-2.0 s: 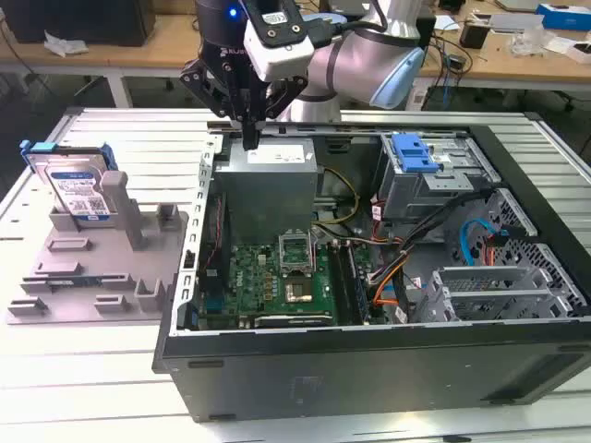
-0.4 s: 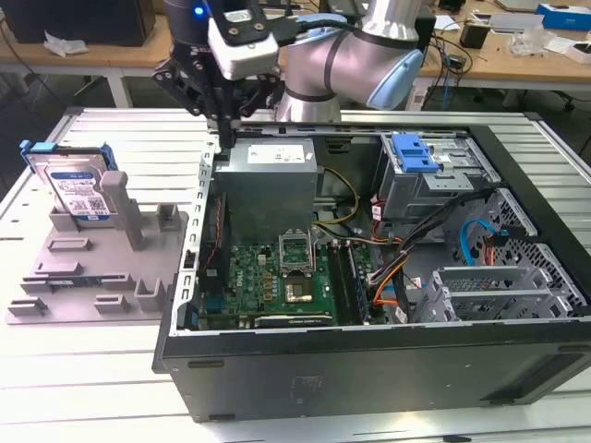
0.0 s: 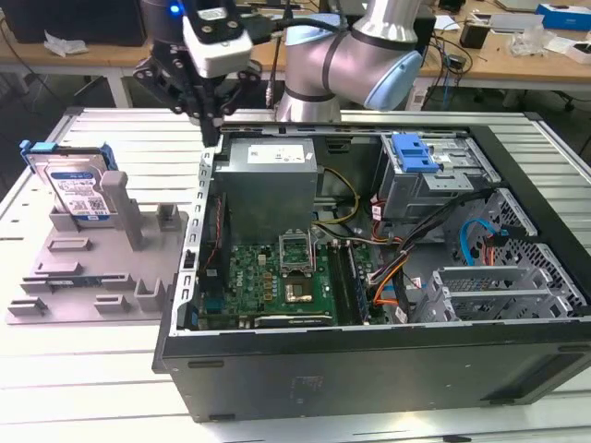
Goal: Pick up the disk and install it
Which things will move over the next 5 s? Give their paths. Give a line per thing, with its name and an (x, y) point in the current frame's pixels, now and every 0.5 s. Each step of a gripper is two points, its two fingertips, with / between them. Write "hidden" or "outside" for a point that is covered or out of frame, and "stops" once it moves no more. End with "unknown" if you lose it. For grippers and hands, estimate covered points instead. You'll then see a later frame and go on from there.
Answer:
gripper: (217, 144)/(217, 144) (197, 140)/(197, 140) (163, 136)/(162, 136) (142, 135)/(142, 135) (117, 132)/(116, 132) (101, 128)/(100, 128) (90, 125)/(89, 125) (85, 123)/(84, 123) stops

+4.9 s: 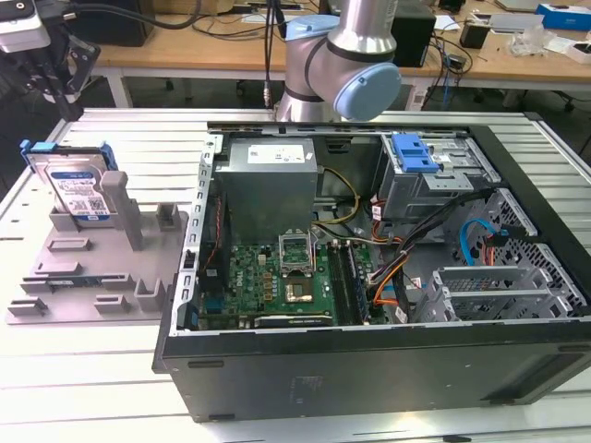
gripper: (81, 123)/(80, 123) (80, 122)/(79, 122) (79, 122)/(79, 122) (77, 122)/(77, 122) (76, 122)/(76, 122) (85, 121)/(65, 124) (90, 119)/(59, 124) stops

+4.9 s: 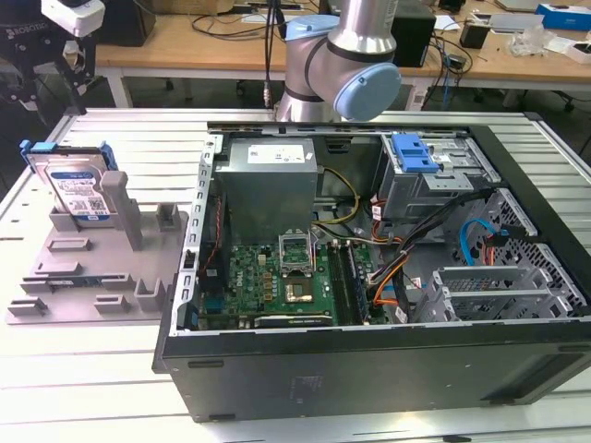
gripper: (86, 117)/(57, 128) (84, 117)/(57, 130) (82, 117)/(58, 131) (81, 117)/(59, 132) (79, 118)/(60, 133) (77, 118)/(61, 134) (77, 118)/(61, 134) (78, 118)/(64, 134) (77, 119)/(63, 135) (72, 120)/(61, 136) (65, 121)/(53, 138)

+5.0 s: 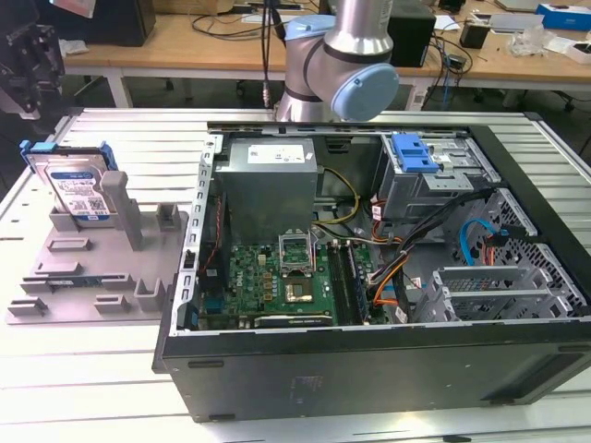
gripper: (65, 121)/(53, 138) (57, 123)/(46, 140) (56, 126)/(45, 143) (55, 130)/(45, 147) (56, 133)/(47, 149) (57, 136)/(48, 153) (58, 139)/(48, 156) (58, 141)/(49, 158) (58, 143)/(49, 160) (59, 147)/(50, 164) (60, 149)/(51, 166)

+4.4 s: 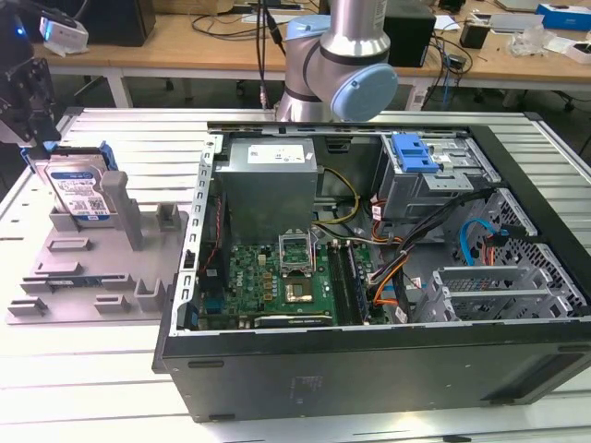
gripper: (58, 146)/(49, 163) (60, 149)/(50, 166) (60, 151)/(51, 168) (61, 153)/(52, 170) (62, 154)/(53, 171) (62, 155)/(54, 173) (64, 157)/(55, 175) (65, 158)/(56, 175) (65, 159)/(56, 176) stops

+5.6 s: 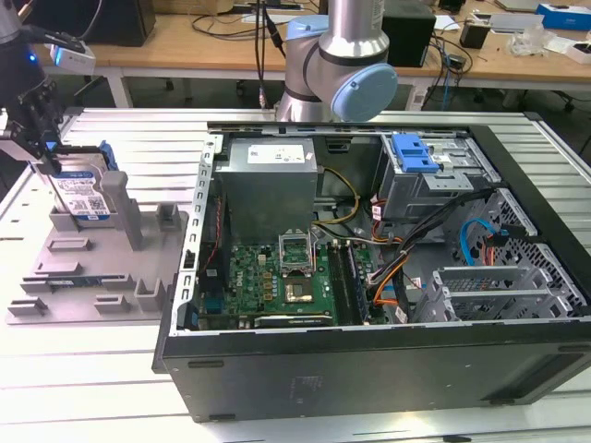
hard disk in blue caddy: (78, 186) (78, 184) (78, 184) (78, 184) (75, 179) (72, 171) (68, 163) (65, 156) (61, 147) (54, 132) (46, 114)
gripper: (65, 164)/(59, 178) (65, 165)/(59, 177) (65, 165)/(59, 177) (65, 165)/(59, 177) (64, 162)/(58, 174) (60, 154)/(53, 166) (56, 147)/(49, 159) (49, 134)/(42, 145) (44, 122)/(36, 134) (36, 108)/(28, 119) (25, 85)/(16, 96)

